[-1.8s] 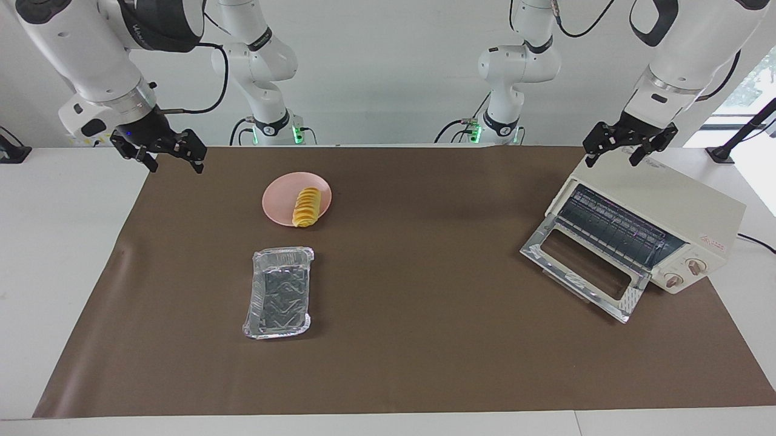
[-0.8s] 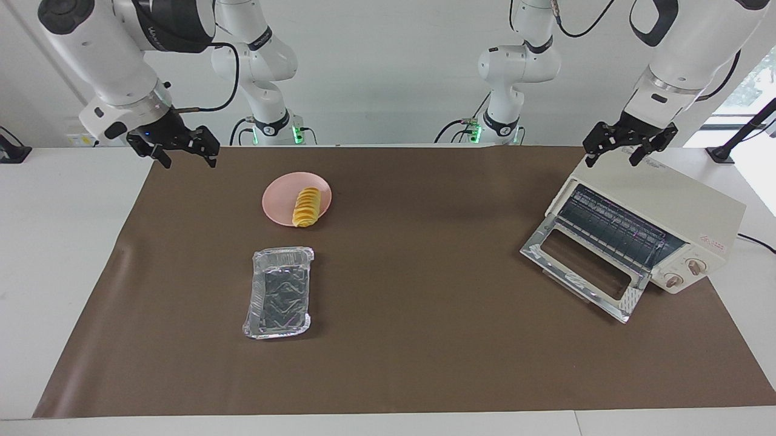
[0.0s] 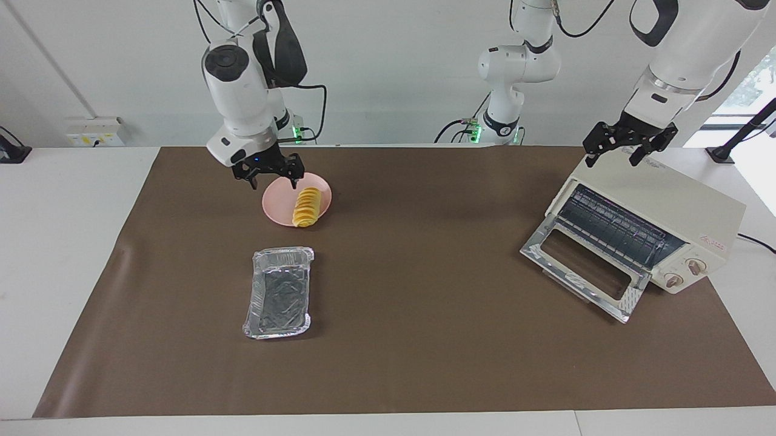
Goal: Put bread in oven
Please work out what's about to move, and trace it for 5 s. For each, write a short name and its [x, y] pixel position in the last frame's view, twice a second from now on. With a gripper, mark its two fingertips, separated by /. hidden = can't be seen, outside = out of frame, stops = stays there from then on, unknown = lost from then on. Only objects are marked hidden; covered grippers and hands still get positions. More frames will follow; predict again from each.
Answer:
yellow ridged bread: [307, 207] [307, 207] [307, 207] [307, 207] [303, 210] [272, 233] [278, 281] [284, 298] [290, 301] stops
robot's right gripper: [259, 187]/[295, 187] [285, 202]/[317, 205] [290, 204]/[320, 208] [295, 208]/[318, 211] [303, 210]/[309, 211] [267, 233]/[271, 233] [279, 290]/[283, 290] [281, 295]/[286, 295] [281, 296]/[289, 296] [264, 292]/[300, 291] [243, 294]/[280, 293]

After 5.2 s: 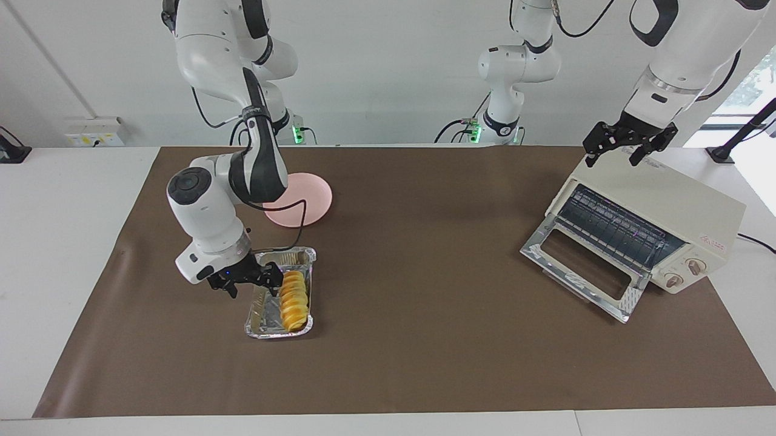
yellow ridged bread: [293, 300] [293, 300] [293, 300] [294, 300] [312, 299] [381, 284] [430, 288] stops
aluminium foil tray: [281, 293] [281, 293] [281, 293] [282, 293] [302, 291] [372, 274] [423, 278] [430, 283] stops
robot's left gripper: [592, 164]/[633, 162] [592, 163]/[632, 162] [587, 159]/[627, 158] [586, 159]/[627, 158] [586, 159]/[627, 158] [584, 159]/[624, 158] [582, 159]/[622, 159] [584, 159]/[624, 158] [584, 159]/[624, 158] [555, 166]/[596, 168] [474, 235]/[514, 236]
robot's right gripper: [235, 294]/[272, 293] [235, 292]/[272, 291] [238, 286]/[274, 285] [252, 287]/[266, 287] [275, 284]/[276, 284] [341, 268]/[342, 268] [400, 268]/[401, 268] [403, 273]/[404, 273] [378, 273]/[401, 274] [267, 247]/[306, 249] [199, 191]/[241, 193]

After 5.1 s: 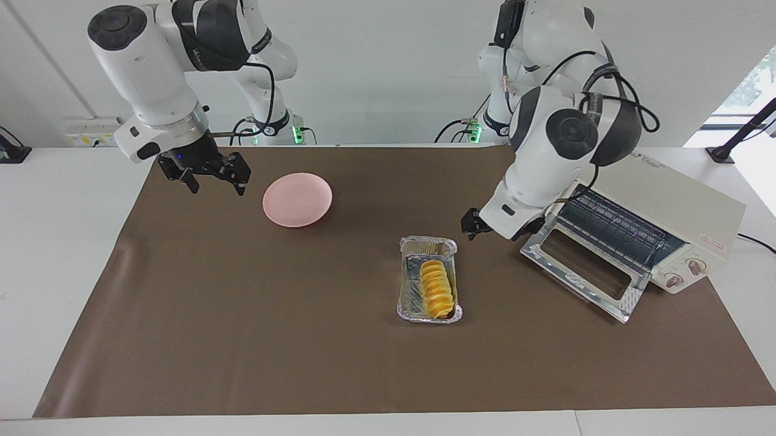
yellow ridged bread: [435, 288] [435, 288] [435, 288] [435, 288] [435, 288] [440, 287] [493, 271] [558, 248] [586, 243] [604, 236] [611, 230]
aluminium foil tray: [429, 280] [429, 280] [429, 280] [429, 280] [429, 280] [433, 279] [483, 264] [545, 246] [582, 242] [598, 235] [605, 230]
robot's left gripper: [465, 240]/[505, 240] [399, 250]/[437, 250] [386, 275]/[421, 275] [383, 277]/[413, 276] [389, 279]/[413, 277] [403, 279]/[404, 279] [452, 273]/[453, 273] [524, 263]/[525, 262] [569, 262]/[569, 261] [585, 254]/[585, 254] [587, 246]/[587, 245]
robot's right gripper: [196, 187]/[239, 189] [179, 182]/[223, 184] [177, 180]/[220, 182] stops

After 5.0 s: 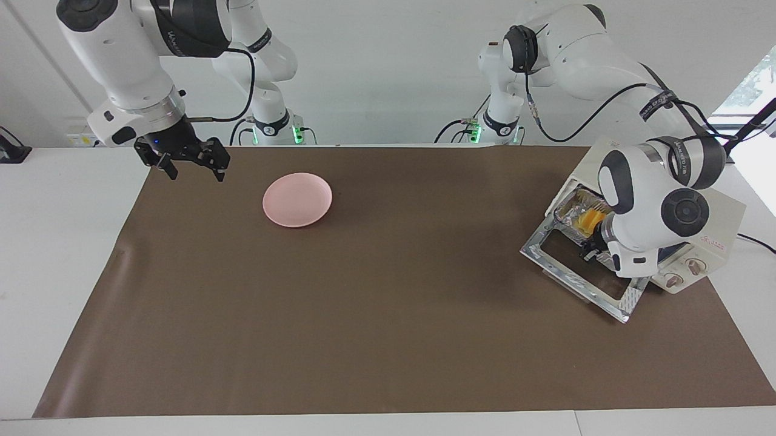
robot's left gripper: [587, 246]/[587, 245] [599, 242]/[599, 242] [604, 245]/[604, 244] [604, 243]/[605, 243] [600, 240]/[601, 239] [596, 250]/[610, 233] [604, 256]/[632, 234] [604, 211]/[644, 202] [585, 161]/[626, 161] [583, 146]/[624, 147] [573, 149]/[614, 153]

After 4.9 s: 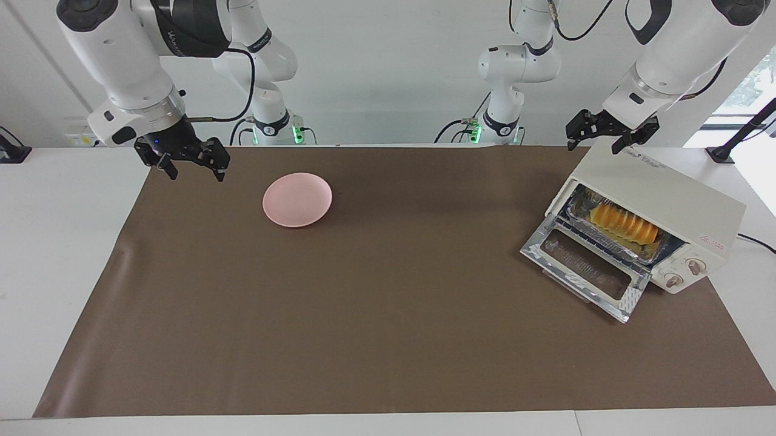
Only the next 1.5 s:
robot's left gripper: [573, 148]/[614, 151] [570, 161]/[610, 164] [568, 163]/[607, 167] [572, 170]/[612, 173]

